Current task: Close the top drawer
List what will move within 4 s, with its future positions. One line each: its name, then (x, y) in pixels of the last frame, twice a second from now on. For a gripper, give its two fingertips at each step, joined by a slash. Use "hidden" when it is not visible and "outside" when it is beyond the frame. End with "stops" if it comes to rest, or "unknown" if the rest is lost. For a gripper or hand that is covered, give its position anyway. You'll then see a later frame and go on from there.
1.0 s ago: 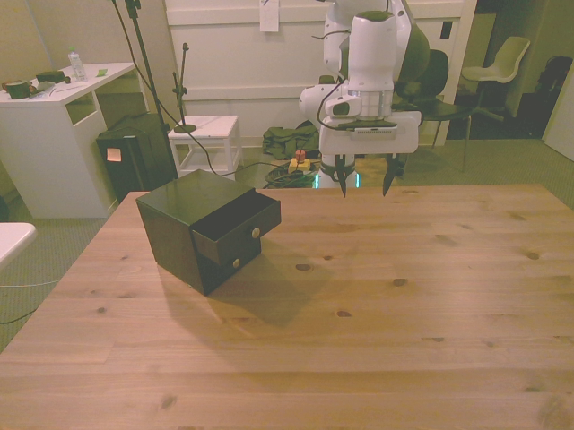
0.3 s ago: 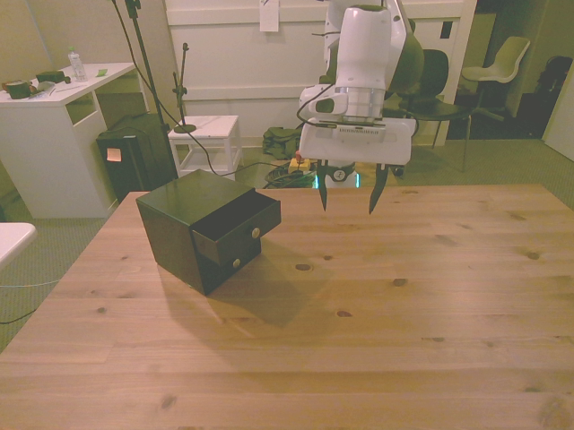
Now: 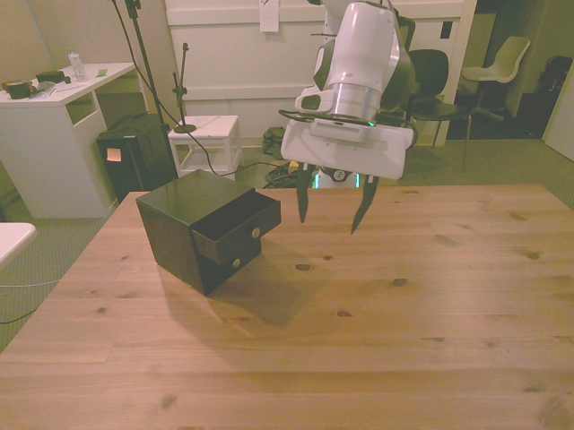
black drawer with gold knob: (231, 223) (231, 223) (231, 223) (231, 223) (230, 222) (223, 218) (216, 214) (213, 212) (209, 210)
gripper: (314, 218)/(360, 227) (266, 217)/(305, 233) (270, 217)/(304, 232) (269, 219)/(285, 227) (266, 220)/(266, 220) (250, 214)/(250, 214) (245, 210)/(245, 210) stops

